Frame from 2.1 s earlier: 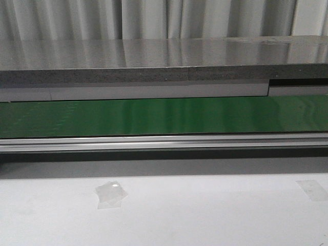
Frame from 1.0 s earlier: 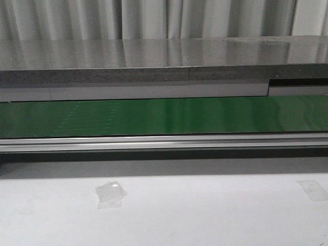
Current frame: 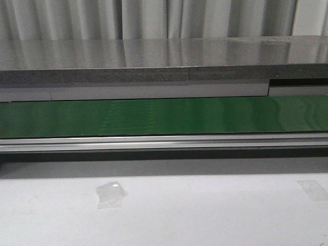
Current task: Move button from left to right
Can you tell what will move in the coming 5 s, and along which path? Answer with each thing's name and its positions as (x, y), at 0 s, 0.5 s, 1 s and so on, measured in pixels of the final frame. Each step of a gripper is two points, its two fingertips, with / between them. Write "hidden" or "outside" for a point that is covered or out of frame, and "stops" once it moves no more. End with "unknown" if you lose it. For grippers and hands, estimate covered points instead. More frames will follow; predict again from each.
black push button with yellow cap: hidden hidden hidden hidden hidden hidden (30, 110) (53, 110) (75, 110) (99, 109) (124, 109)

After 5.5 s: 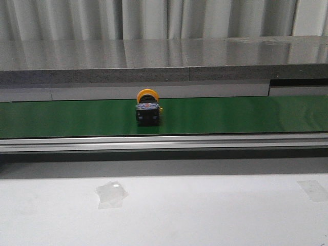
black push button with yellow cap: (149, 108) (170, 108) (193, 107) (218, 106) (243, 106) (266, 105) (277, 102) (291, 81) (318, 54) hidden hidden
robot's right gripper: outside outside outside outside (306, 58)/outside (271, 88)/(308, 87) (270, 115)/(295, 114) (282, 84)/(302, 82) outside outside outside

